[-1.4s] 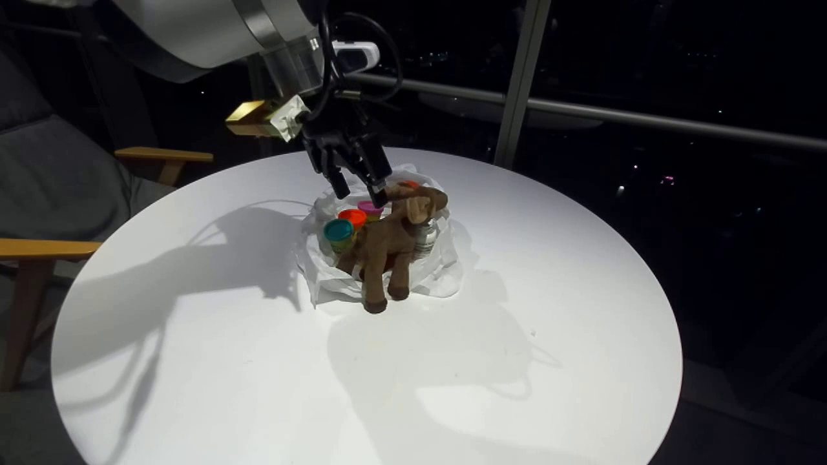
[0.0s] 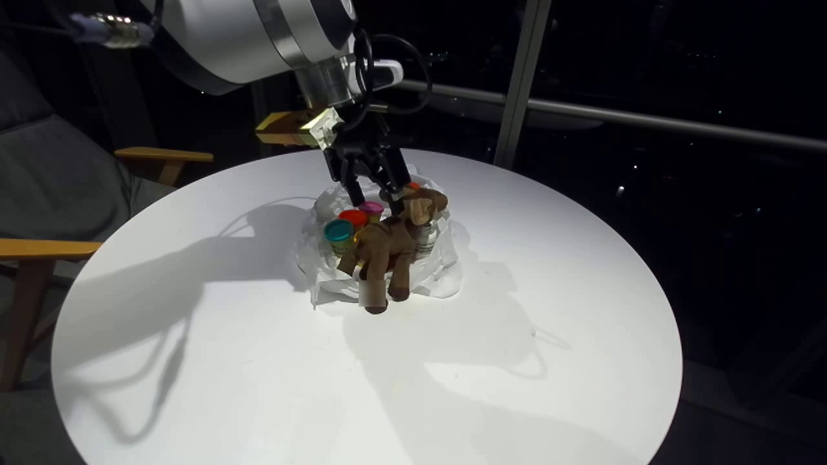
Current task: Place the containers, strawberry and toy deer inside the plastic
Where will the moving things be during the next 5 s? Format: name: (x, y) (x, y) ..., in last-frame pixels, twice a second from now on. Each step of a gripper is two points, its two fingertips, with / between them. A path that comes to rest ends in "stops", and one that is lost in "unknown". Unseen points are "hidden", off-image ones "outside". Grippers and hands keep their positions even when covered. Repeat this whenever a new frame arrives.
brown plush toy deer: (394, 240) (397, 239) (399, 237) (401, 233) (389, 204) (384, 192) (387, 200) (390, 206) stops
gripper: (398, 212)/(361, 205) (405, 228)/(365, 222) (400, 259)/(374, 251) (397, 239)/(391, 237) (392, 194)/(387, 193) (368, 207)/(363, 207) (382, 213)/(369, 214) (390, 183)/(360, 184) (381, 170)/(350, 171) (338, 80)/(299, 83) (207, 15)/(155, 14)

